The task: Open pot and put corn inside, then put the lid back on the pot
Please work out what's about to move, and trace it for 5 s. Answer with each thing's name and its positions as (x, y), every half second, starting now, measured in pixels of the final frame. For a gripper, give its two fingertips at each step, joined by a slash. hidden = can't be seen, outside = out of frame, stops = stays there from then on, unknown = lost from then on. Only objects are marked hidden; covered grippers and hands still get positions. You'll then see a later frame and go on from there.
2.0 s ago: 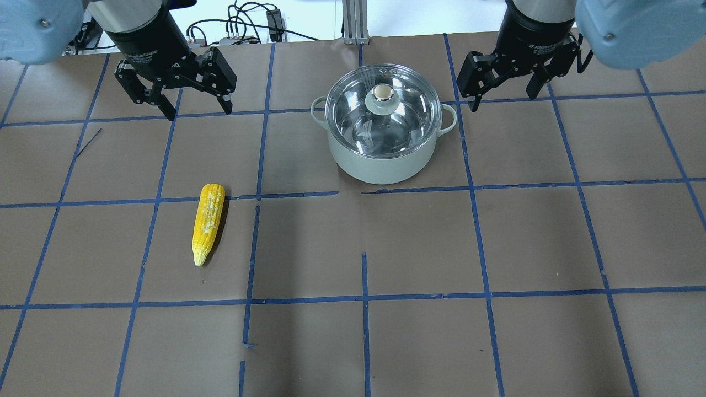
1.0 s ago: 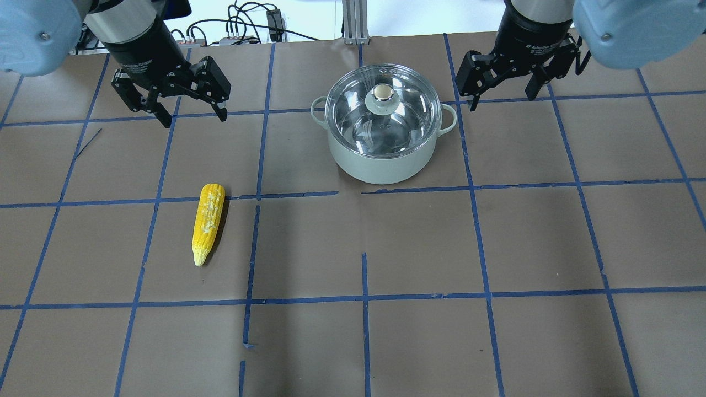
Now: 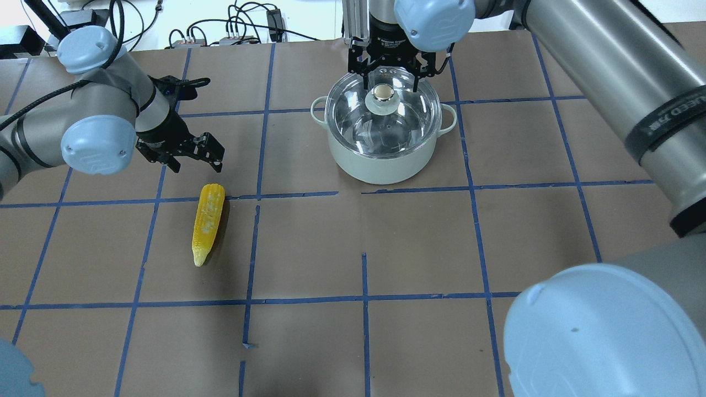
yellow corn cob: (207, 223) (207, 223) (207, 223) (207, 223) (207, 223) (207, 221) (203, 209) (187, 174) (222, 147) (294, 125) (366, 102)
glass pot lid: (383, 109) (383, 109) (383, 109) (386, 104) (393, 91) (435, 80) (517, 78) (550, 93) (552, 98) stops
robot's left gripper: (179, 167)/(218, 167) (184, 182)/(221, 182) (190, 194)/(226, 194) (191, 202)/(228, 203) (191, 206)/(228, 207) (195, 206)/(226, 206) (201, 193)/(210, 194) (183, 153)/(193, 152) (243, 117)/(251, 115) (321, 93)/(329, 92) (357, 80)/(364, 79)
robot's right gripper: (370, 87)/(414, 89) (363, 94)/(405, 97) (363, 99)/(402, 101) (372, 99)/(395, 101) (372, 82)/(396, 84) (420, 64)/(445, 62) (516, 62)/(540, 58) (543, 82)/(566, 78) (548, 86)/(571, 83) stops

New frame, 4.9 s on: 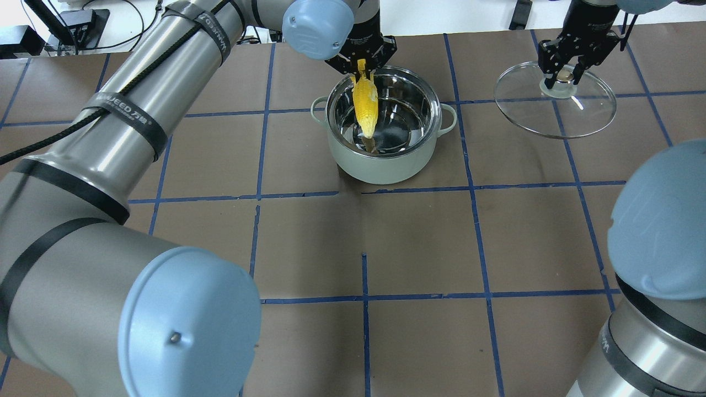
yellow corn cob: (365, 100) (371, 107) (371, 121) stops
glass pot lid: (556, 98) (556, 98) (555, 97) (547, 85) (514, 84) (460, 91) (407, 99) (387, 103) (386, 105) stops
robot's left gripper: (354, 79)/(361, 78) (358, 91)/(371, 89) (336, 90)/(376, 86) (271, 94)/(315, 94) (203, 109)/(255, 106) (182, 109)/(236, 108) (179, 112)/(233, 112) stops
robot's right gripper: (550, 86)/(572, 83) (550, 86)/(572, 82) (549, 83)/(572, 80) (548, 74)/(572, 70) (495, 61)/(521, 58) (408, 76)/(433, 76) (384, 84)/(407, 85) (373, 90)/(396, 93) (373, 93)/(396, 95) stops

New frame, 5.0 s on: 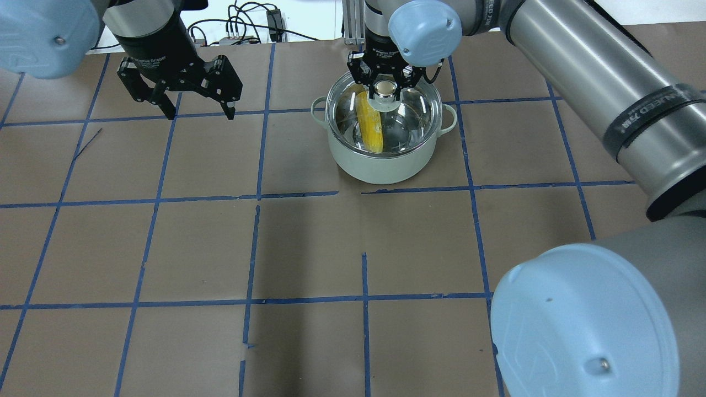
robot's right gripper: (374, 96)/(397, 98) (373, 95)/(399, 97) (376, 75)/(419, 79) (420, 61)/(467, 61) (469, 75)/(522, 70) (477, 107)/(533, 102) stops

